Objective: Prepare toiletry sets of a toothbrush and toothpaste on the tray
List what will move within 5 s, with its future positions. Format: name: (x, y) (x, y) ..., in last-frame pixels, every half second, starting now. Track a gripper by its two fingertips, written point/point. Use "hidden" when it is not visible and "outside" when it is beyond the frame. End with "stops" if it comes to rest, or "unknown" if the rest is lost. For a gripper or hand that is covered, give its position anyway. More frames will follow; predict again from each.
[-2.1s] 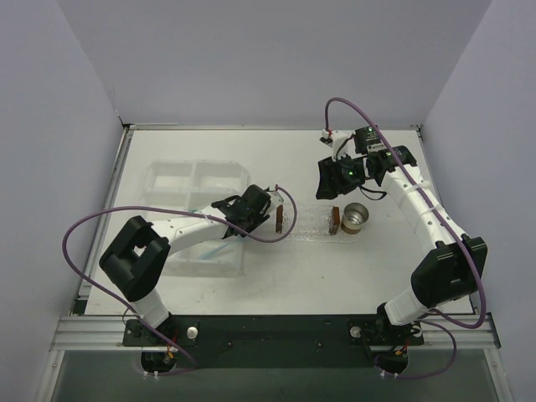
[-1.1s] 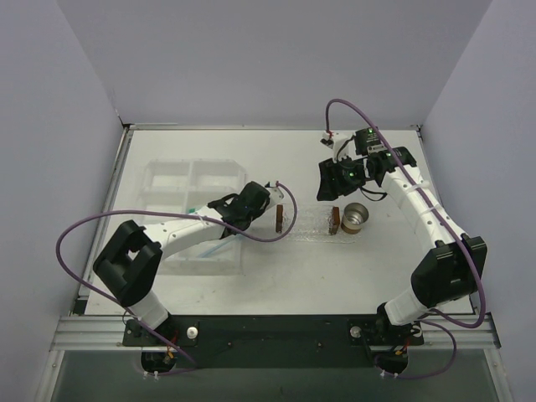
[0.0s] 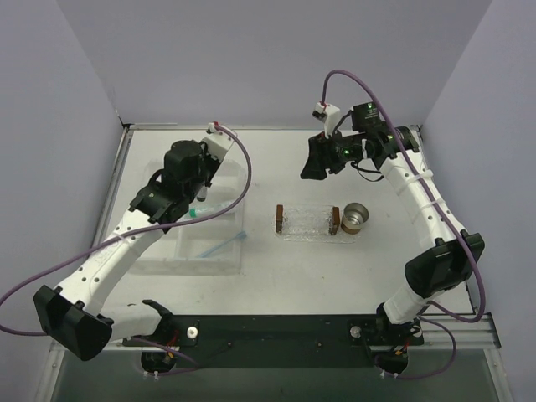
white toothpaste tube with dark cap: (204, 184) (237, 169) (257, 184) (265, 191) (267, 195) (294, 194) (316, 190) (327, 194) (326, 196) stops
robot's left gripper: (208, 157)/(208, 157) (231, 150)/(231, 150) (255, 164)/(255, 164) (261, 170)/(261, 170) (260, 170)/(260, 170) (231, 152)/(242, 164) (217, 160)/(229, 170) (213, 165)/(225, 174) stops
robot's right gripper: (301, 176)/(311, 168) (280, 176)/(288, 163) (268, 179)/(272, 161) (258, 186)/(261, 171) (259, 186)/(259, 183) (285, 186)/(287, 182) (314, 182)/(317, 179) (323, 186)/(326, 184) (324, 189)/(327, 187) stops

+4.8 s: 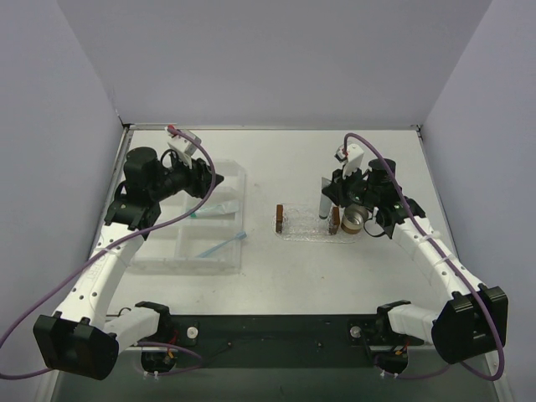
white toothpaste tube with dark cap: (326, 198) (325, 199) (325, 199) (324, 203) (324, 206) stops
robot's left gripper: (211, 168)/(223, 176) (211, 168)/(223, 177) (210, 168)/(222, 176) (211, 168)/(222, 177) (211, 170)/(222, 179) (210, 171)/(222, 179) (210, 171)/(221, 179) (210, 174)/(221, 183) (225, 200)/(235, 214) (224, 202)/(234, 216) (233, 211)/(241, 226)
robot's right gripper: (324, 190)/(327, 188) (323, 191)/(326, 189) (323, 192)/(326, 190) (323, 195)/(325, 193) (322, 199)/(325, 197) (321, 199)/(326, 196) (321, 199)/(327, 194) (322, 194)/(332, 187) (324, 177)/(338, 166) (322, 193)/(335, 182) (321, 198)/(333, 188)

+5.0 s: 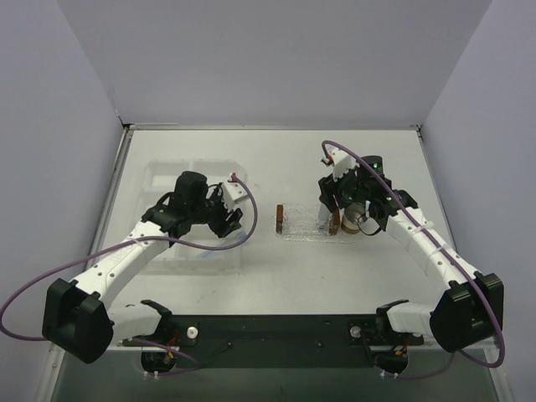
white toothpaste tube with dark cap: (324, 209) (324, 208) (325, 206) (326, 205) (326, 195) (324, 193) (318, 196) (314, 197) (312, 199) (310, 201) (308, 205)
robot's right gripper: (321, 198)/(333, 188) (323, 200)/(330, 194) (325, 201)/(328, 199) (326, 199)/(329, 197) (326, 190)/(329, 187) (325, 187)/(327, 184) (317, 189)/(319, 187) (312, 191)/(315, 189) (310, 193)/(312, 190) (306, 195)/(309, 193) (306, 198)/(309, 195)

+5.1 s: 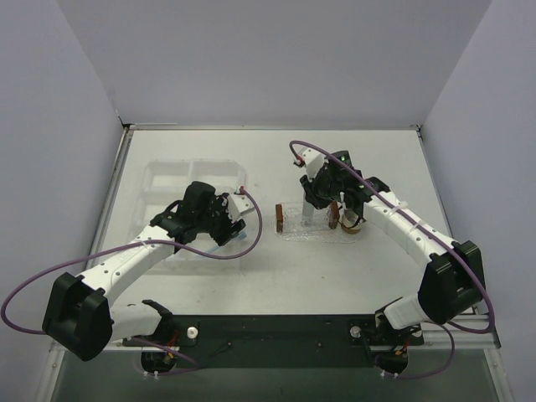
robot's left gripper: (230, 219)/(238, 234) (231, 218)/(239, 234) (237, 212)/(245, 227) (239, 209)/(247, 224) (232, 200)/(242, 215) (227, 199)/(238, 214) (226, 201)/(237, 216) (223, 200)/(234, 214) (221, 199)/(231, 213) (229, 195)/(239, 209) (231, 202)/(242, 214)
robot's right gripper: (306, 199)/(309, 196) (303, 202)/(314, 192) (319, 187)/(336, 174) (334, 185)/(350, 176) (331, 193)/(343, 187) (332, 196)/(342, 191) (333, 201)/(342, 196) (332, 198)/(345, 191) (337, 165)/(354, 157) (336, 170)/(352, 161) (336, 170)/(352, 161)

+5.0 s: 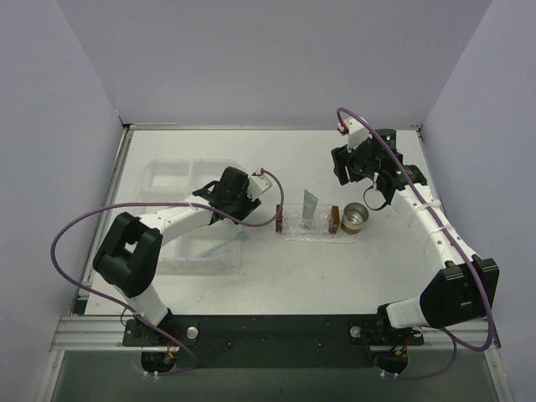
white toothpaste tube with green cap: hidden hidden hidden hidden (227, 204) (221, 201) (218, 206) (217, 191) (228, 178) (238, 177) (242, 179)
robot's left gripper: (232, 201)/(242, 214) (233, 203)/(241, 211) (237, 205)/(237, 205) (236, 203)/(236, 203) (231, 189)/(231, 189) (222, 192)/(222, 192) (217, 193)/(217, 193) (214, 170)/(214, 170) (224, 157)/(224, 157) (235, 155)/(235, 155) (239, 160)/(239, 160)
robot's right gripper: (336, 170)/(352, 161) (336, 173)/(352, 164) (335, 175)/(351, 166) (335, 175)/(351, 166) (332, 166)/(349, 157) (311, 160)/(325, 149) (300, 171)/(313, 158) (284, 170)/(296, 154) (271, 169)/(277, 153) (256, 174)/(260, 159) (242, 180)/(242, 163)

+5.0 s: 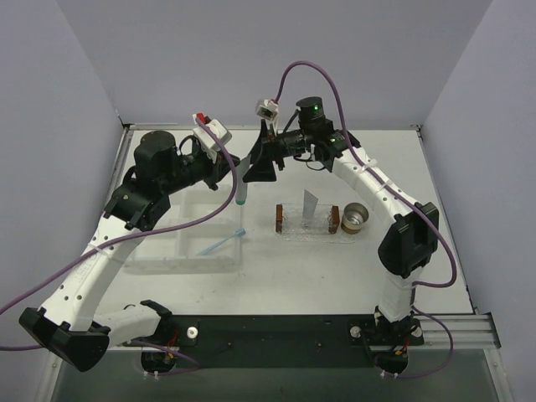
white toothpaste tube with green cap: (242, 179) (249, 181) (264, 183) (280, 186) (288, 191) (290, 195) (290, 199) stops
robot's left gripper: (239, 159)/(239, 159) (239, 159)/(239, 159) (235, 157)/(239, 161) (194, 140)/(210, 149) (195, 152)/(210, 160) (197, 158)/(211, 166) (198, 159)/(212, 167) (198, 161)/(211, 169) stops
robot's right gripper: (243, 179)/(243, 163) (235, 178)/(235, 175) (242, 178)/(242, 175) (277, 181)/(278, 178) (286, 186)/(288, 183) (288, 189)/(290, 186) (287, 194)/(290, 192) stops

